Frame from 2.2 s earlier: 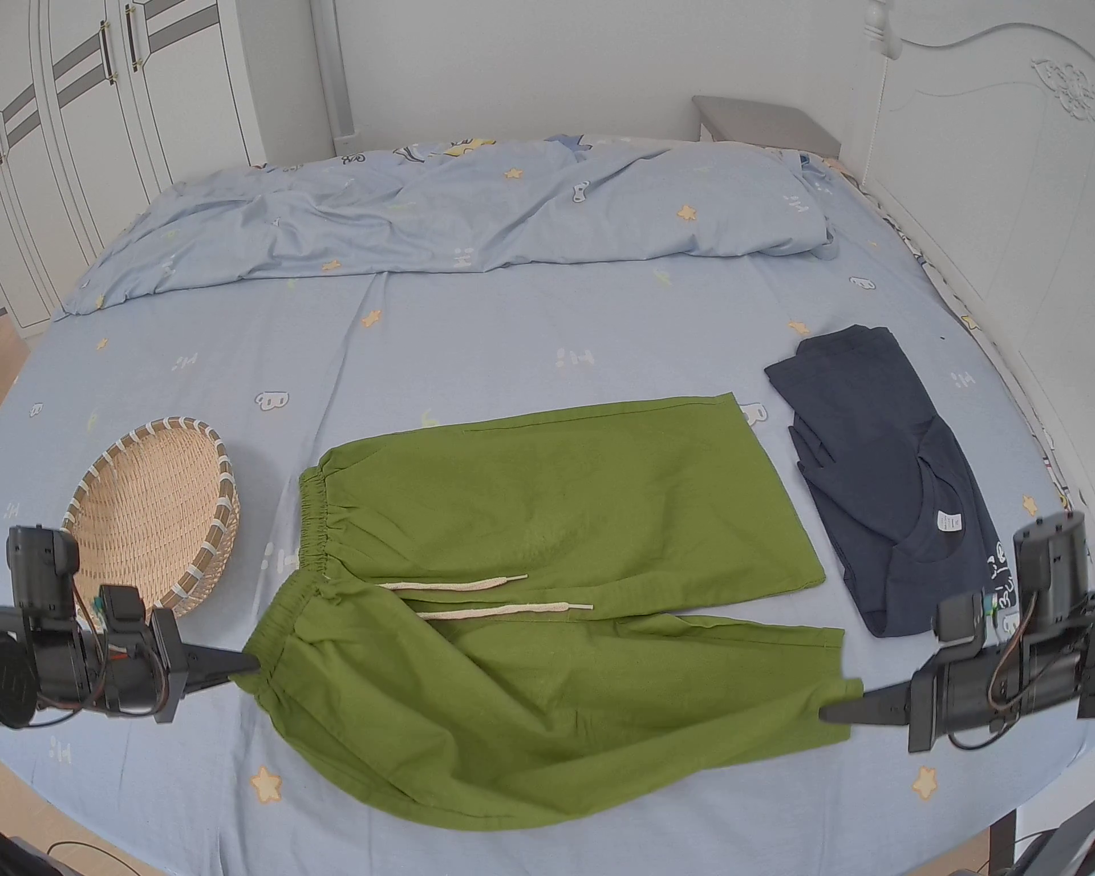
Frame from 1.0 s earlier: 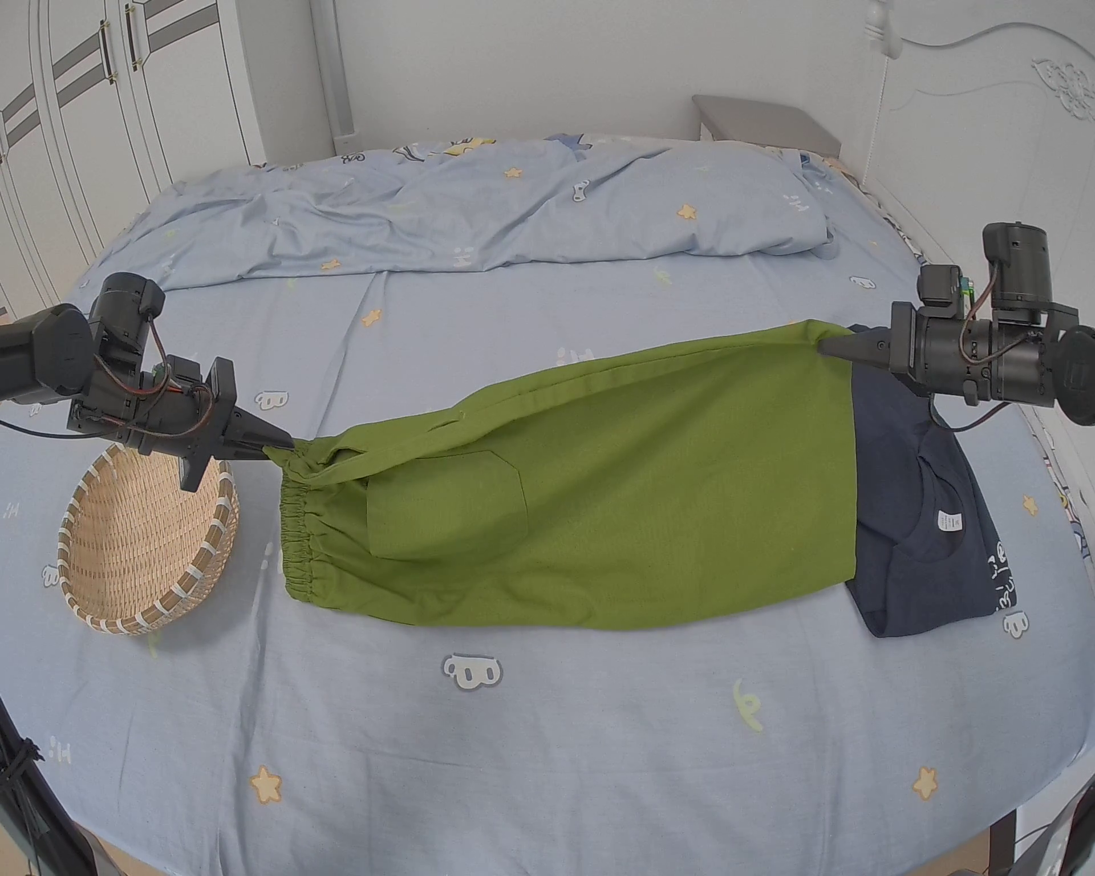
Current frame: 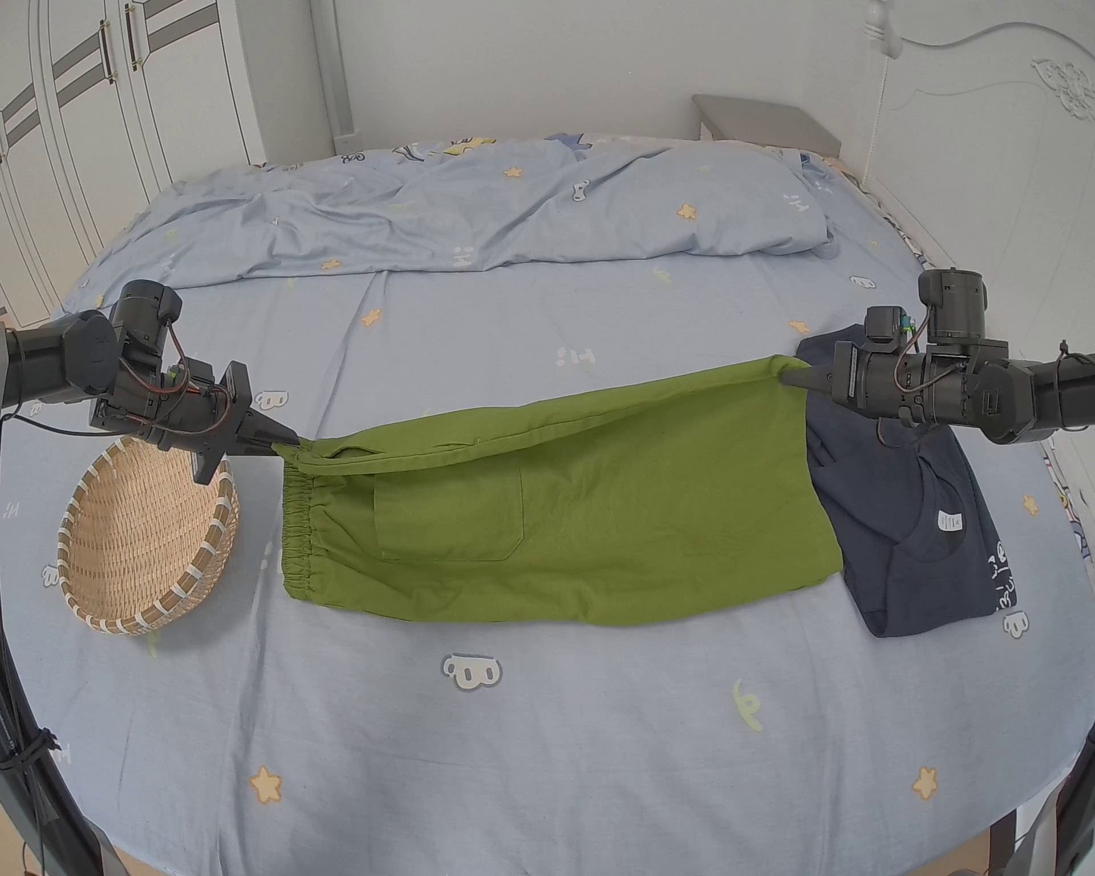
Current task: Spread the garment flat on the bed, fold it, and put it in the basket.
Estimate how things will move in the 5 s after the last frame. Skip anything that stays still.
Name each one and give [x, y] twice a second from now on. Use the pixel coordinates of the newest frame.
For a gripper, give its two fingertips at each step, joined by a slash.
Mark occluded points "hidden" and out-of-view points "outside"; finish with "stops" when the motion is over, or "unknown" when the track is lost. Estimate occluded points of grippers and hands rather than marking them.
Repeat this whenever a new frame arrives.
green shorts: [566, 506] [562, 511] [556, 515] [554, 510] [554, 510] [554, 510] [554, 510] [554, 508] [548, 512] [535, 512] [522, 507]
robot's left gripper: [287, 443]/[291, 437] [288, 446]/[292, 440] [279, 480]/[322, 413] [307, 479]/[354, 411] [286, 529]/[330, 472] [284, 535]/[325, 492] [311, 553]/[352, 519] [319, 541]/[359, 505] [332, 532]/[338, 525] [309, 522]/[315, 514] [301, 506]/[306, 498]
robot's right gripper: [778, 381]/[781, 382] [769, 396]/[772, 397] [734, 400]/[777, 411] [737, 404]/[780, 416] [770, 427]/[812, 441] [787, 455]/[828, 465] [788, 453]/[829, 462] [786, 454]/[827, 464] [784, 455]/[826, 465] [773, 499]/[817, 509] [750, 557]/[795, 564]

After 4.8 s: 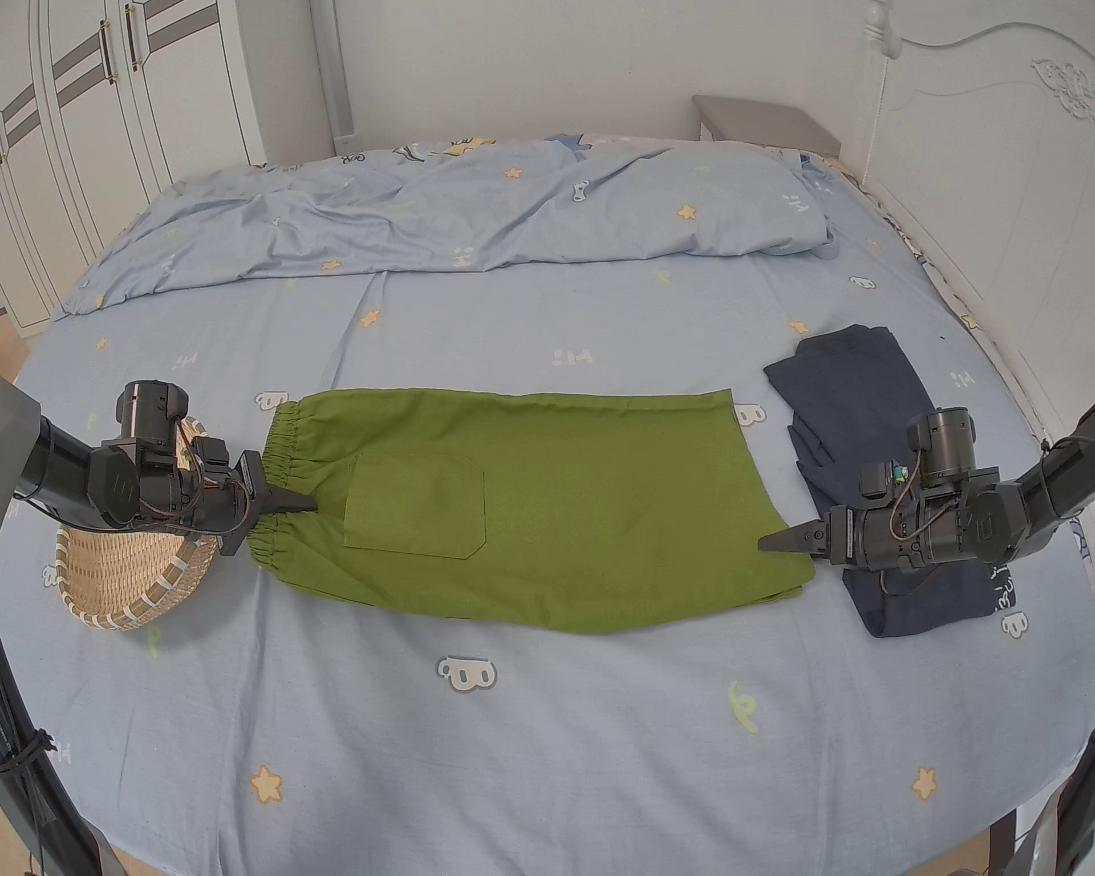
green shorts: [522, 506] [522, 508] [522, 508] [523, 523] [528, 598] [533, 673] [521, 700] [506, 714] [485, 719] [454, 706] [447, 692]
robot's left gripper: [301, 508]/[307, 500] [303, 506]/[309, 499] [305, 507]/[310, 500] [304, 510]/[309, 502] [292, 552]/[298, 544] [267, 665]/[274, 659] [256, 708]/[262, 704] [245, 710]/[251, 707] [208, 698]/[216, 696] [183, 652]/[192, 650] [150, 587]/[161, 586]
robot's right gripper: [756, 546]/[801, 554] [731, 567]/[775, 574] [724, 558]/[756, 577] [745, 565]/[748, 568] [779, 580]/[782, 582] [808, 733]/[811, 733] [806, 782]/[809, 780] [798, 763]/[828, 748] [859, 600]/[893, 593] [891, 541]/[921, 537] [903, 522]/[932, 522]

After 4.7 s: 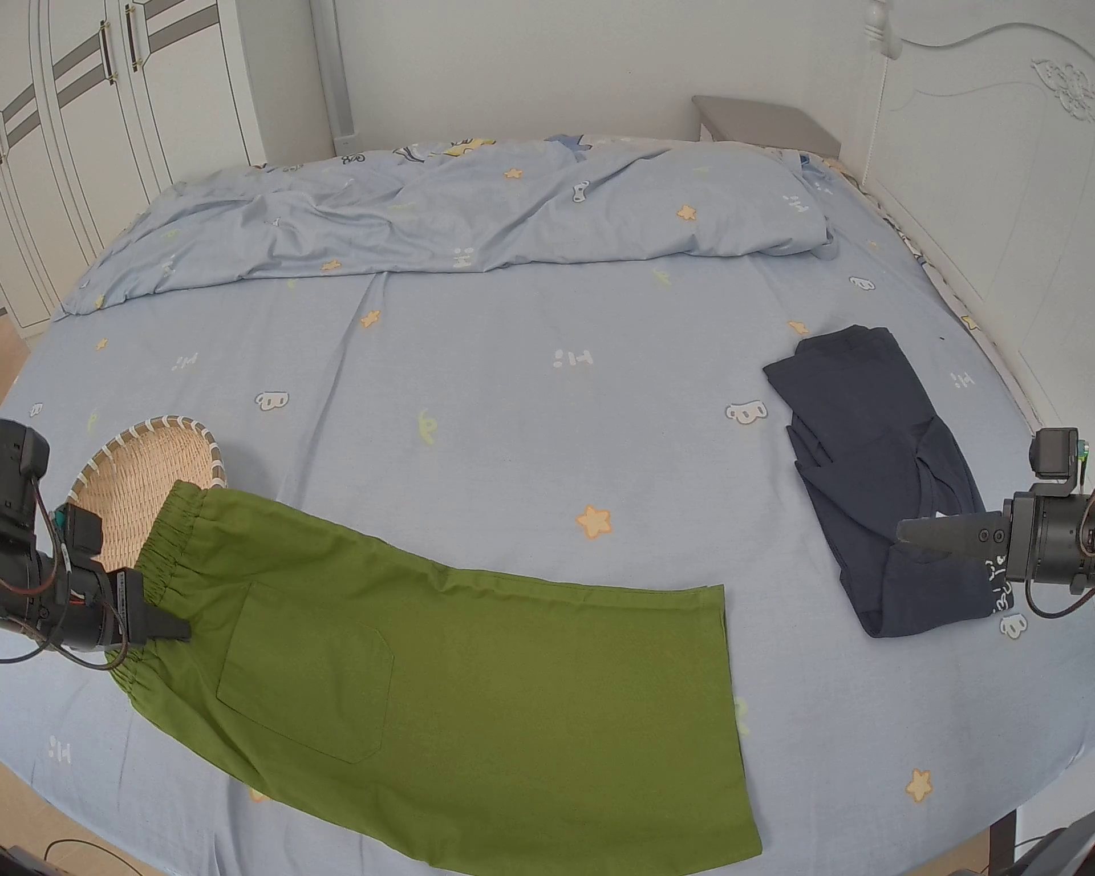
green shorts: [440, 698] [453, 688] [465, 677] [481, 673] [509, 692] [537, 710] [559, 725] [559, 725] [559, 725] [562, 723] [505, 701]
robot's left gripper: [173, 623]/[182, 621] [148, 590]/[159, 590] [196, 567]/[209, 569] [349, 591]/[367, 594] [484, 655]/[505, 657] [548, 675]/[602, 678] [511, 632]/[641, 606] [384, 669]/[451, 651] [423, 709]/[486, 690] [475, 721]/[523, 699] [435, 702]/[441, 699]
robot's right gripper: [896, 532]/[926, 530] [903, 522]/[932, 522] [902, 525]/[931, 525] [901, 528]/[930, 528] [897, 533]/[930, 533] [892, 540]/[926, 540] [880, 561]/[913, 555] [837, 629]/[869, 602] [848, 636]/[875, 605] stops

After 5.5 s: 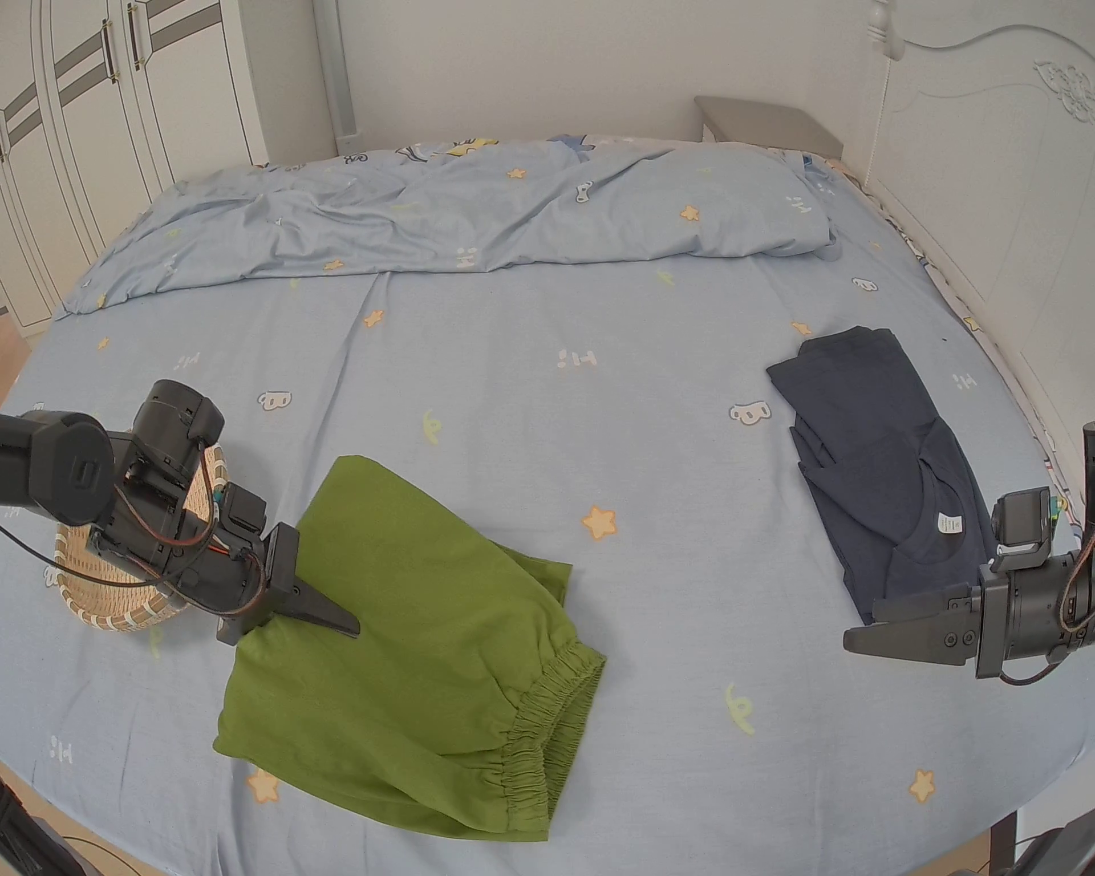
green shorts: [409, 666] [408, 668] [409, 666] [398, 598] [339, 448] [283, 430] [278, 514] [273, 543] stops
robot's left gripper: [349, 623]/[354, 619] [341, 617]/[347, 614] [354, 637]/[360, 634] [371, 576]/[379, 576] [305, 381]/[312, 378] [227, 354]/[233, 349] [196, 489]/[200, 484] [203, 565]/[209, 559] [179, 565]/[235, 507] [95, 498]/[156, 430] [11, 565]/[57, 529]
robot's right gripper: [842, 642]/[870, 611] [841, 645]/[869, 613] [838, 651]/[867, 617] [838, 645]/[870, 612] [838, 643]/[872, 610] [836, 649]/[870, 614] [833, 651]/[867, 616] [833, 653]/[867, 617] [829, 655]/[864, 620] [839, 645]/[876, 609] [937, 740]/[971, 666]

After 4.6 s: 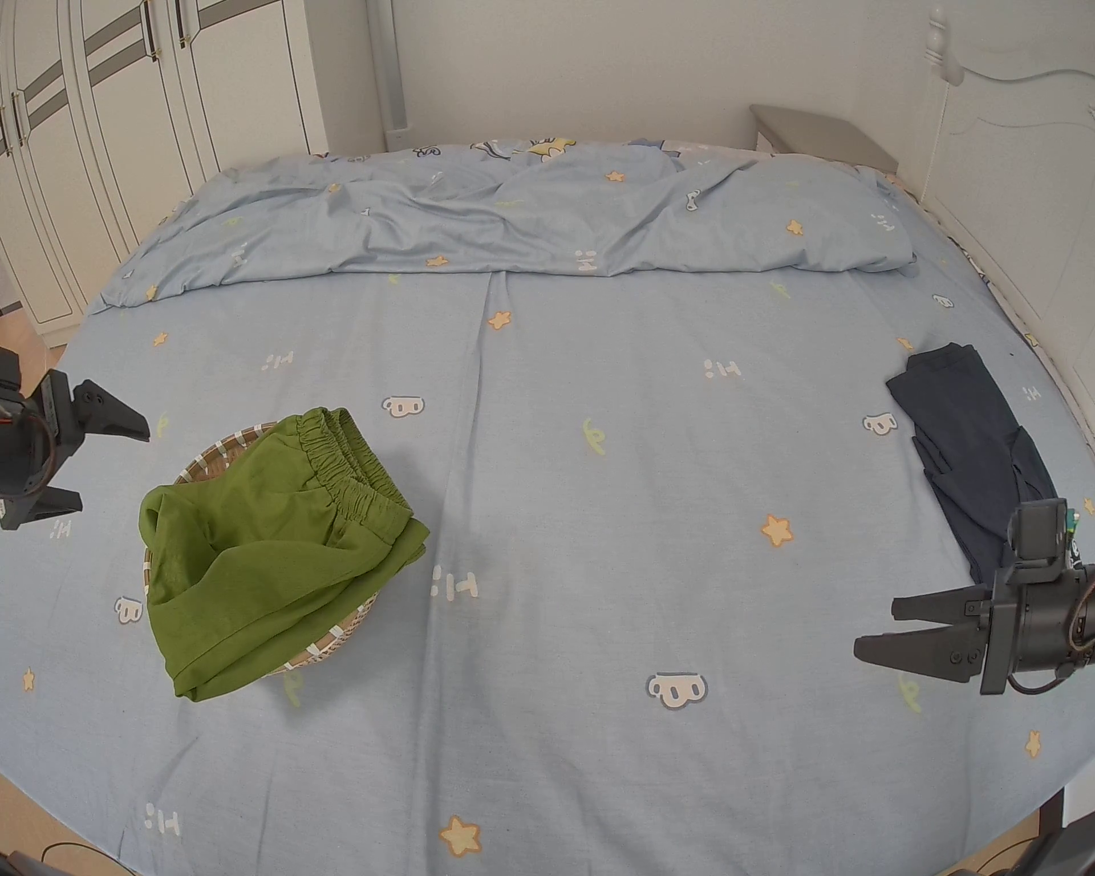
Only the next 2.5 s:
robot's left gripper: [79, 490]/[141, 422] [1, 605]/[43, 582] [28, 735]/[73, 740] [39, 729]/[103, 756] [53, 735]/[134, 783] [54, 735]/[132, 782]
robot's right gripper: [852, 649]/[889, 609] [958, 760]/[993, 681] [983, 834]/[1026, 749] [996, 816]/[1043, 744] [1001, 794]/[1055, 739] [1053, 715]/outside

